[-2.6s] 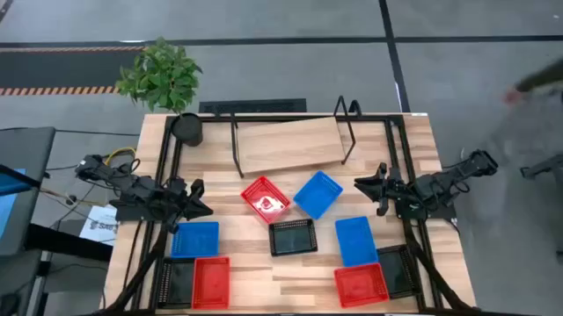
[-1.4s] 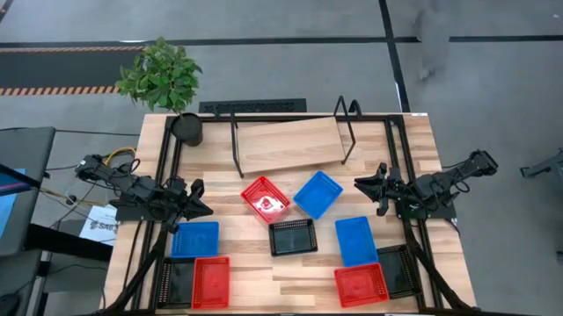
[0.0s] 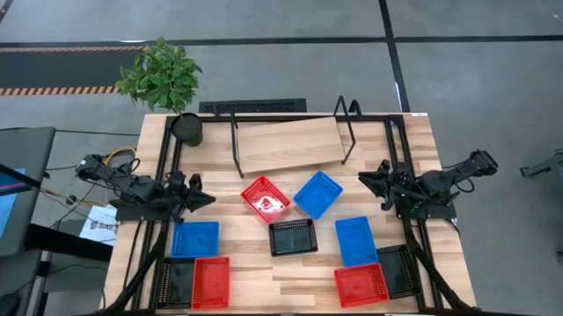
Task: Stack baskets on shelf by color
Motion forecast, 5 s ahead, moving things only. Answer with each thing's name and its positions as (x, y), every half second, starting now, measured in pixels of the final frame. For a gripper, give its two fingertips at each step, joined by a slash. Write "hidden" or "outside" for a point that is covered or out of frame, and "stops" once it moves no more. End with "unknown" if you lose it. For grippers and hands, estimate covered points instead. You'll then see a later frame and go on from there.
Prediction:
blue plastic basket: (195, 240) (195, 240) (195, 240) (195, 240) (195, 240) (195, 240) (197, 235) (203, 230) (225, 211) (256, 148) (296, 131)
robot's left gripper: (216, 200)/(216, 200) (215, 178)/(215, 180) (207, 169)/(202, 180) (217, 194)/(220, 209) (207, 207)/(209, 221) (200, 211)/(201, 224) (201, 213)/(203, 223) (202, 218)/(202, 218) (225, 200)/(225, 200) (244, 129)/(244, 129) (291, 123)/(291, 123)

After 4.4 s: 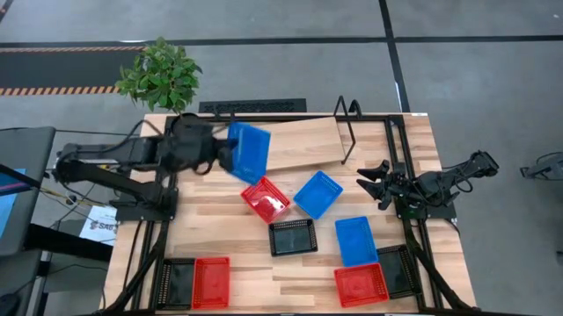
blue plastic basket: (247, 153) (292, 130) (312, 133) (308, 129) (304, 130) (300, 132) (300, 134) (303, 139) (306, 144) stops
robot's left gripper: (238, 139)/(238, 139) (283, 121)/(283, 121) (302, 128)/(302, 128) (296, 128)/(297, 128) (292, 128)/(293, 127) (286, 129)/(287, 129) (287, 142)/(288, 142) (292, 141)/(293, 141) (297, 142)/(298, 142) (298, 139)/(299, 139) (298, 139)/(306, 140)

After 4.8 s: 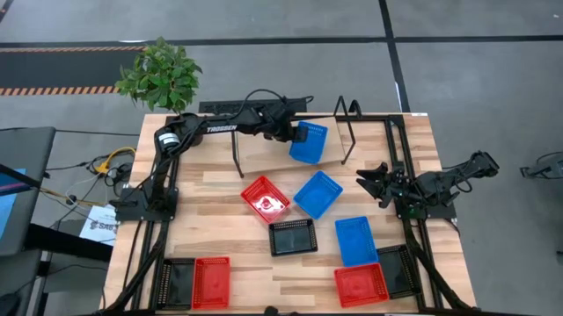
robot's left gripper: (296, 137)/(303, 138) (290, 127)/(298, 129) (274, 115)/(279, 124) (250, 126)/(254, 140) (245, 136)/(250, 150) (243, 137)/(249, 151) (263, 155)/(270, 167) (292, 171)/(299, 182) (297, 177)/(304, 186) (298, 180)/(306, 190) (297, 185)/(302, 192)
robot's right gripper: (357, 180)/(357, 172) (359, 178)/(358, 170) (345, 163)/(351, 151) (310, 178)/(312, 174) (316, 168)/(317, 167) (321, 157)/(321, 156) (332, 155)/(333, 153) (345, 172)/(352, 164) (344, 177)/(350, 168) stops

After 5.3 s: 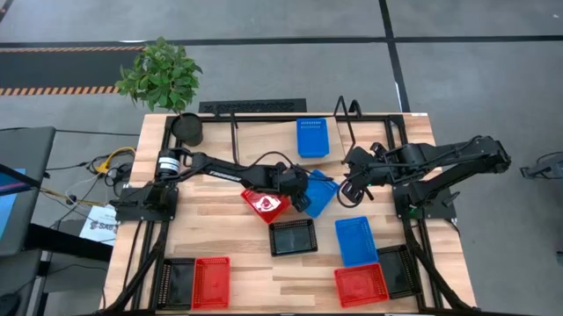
blue plastic basket: (316, 194) (315, 197) (319, 198) (316, 167) (316, 132) (317, 122) (313, 123) (315, 127) (314, 133) stops
black plastic basket: (293, 237) (284, 245) (281, 248) stops
robot's left gripper: (300, 185)/(304, 190) (304, 187)/(304, 187) (310, 187)/(310, 187) (301, 151)/(301, 151) (301, 127)/(301, 127) (299, 118)/(300, 118) (296, 121)/(296, 121) (301, 125)/(302, 125) (301, 125)/(301, 125) (300, 127)/(304, 125) (310, 146)/(315, 147)

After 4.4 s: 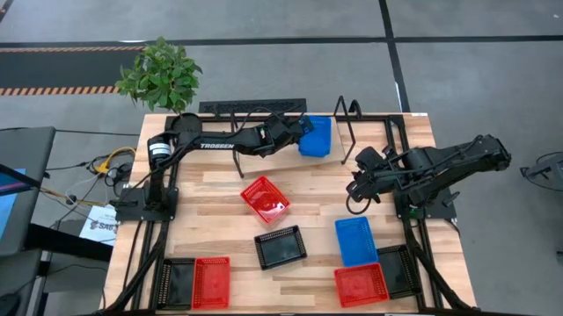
blue plastic basket: (356, 241) (356, 241) (356, 241) (356, 241) (356, 241) (353, 232) (350, 220) (347, 213) stops
robot's left gripper: (301, 127)/(303, 125) (308, 138)/(314, 138) (304, 173)/(308, 178) (293, 176)/(297, 183) (287, 176)/(290, 184) (285, 176)/(288, 184) (284, 176)/(286, 184) (307, 180)/(311, 186) (322, 200)/(322, 208) (336, 218)/(333, 225) (334, 219)/(330, 225)
robot's right gripper: (351, 173)/(358, 167) (352, 174)/(359, 168) (358, 204)/(365, 198) (365, 228)/(373, 224) (367, 233)/(375, 230) (350, 204)/(358, 201) (343, 174)/(351, 170) (351, 175)/(358, 171) stops

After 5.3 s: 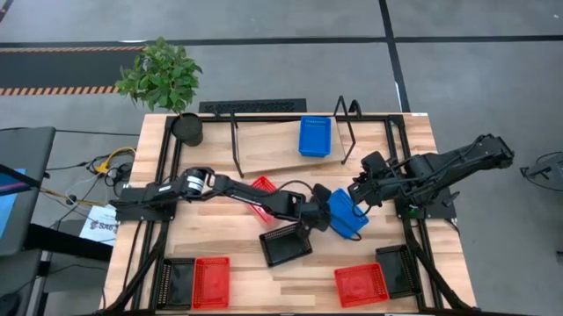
blue plastic basket: (344, 213) (332, 203) (320, 193) (315, 172) (312, 149) (311, 133) (312, 128) stops
robot's left gripper: (325, 208)/(322, 214) (315, 191)/(314, 193) (308, 193)/(308, 193) (294, 160)/(294, 160) (295, 135)/(295, 136) (291, 140)/(291, 140) (291, 126)/(291, 126) (293, 127)/(293, 127) (295, 122)/(294, 122) (295, 125)/(295, 125) (300, 122)/(292, 124)

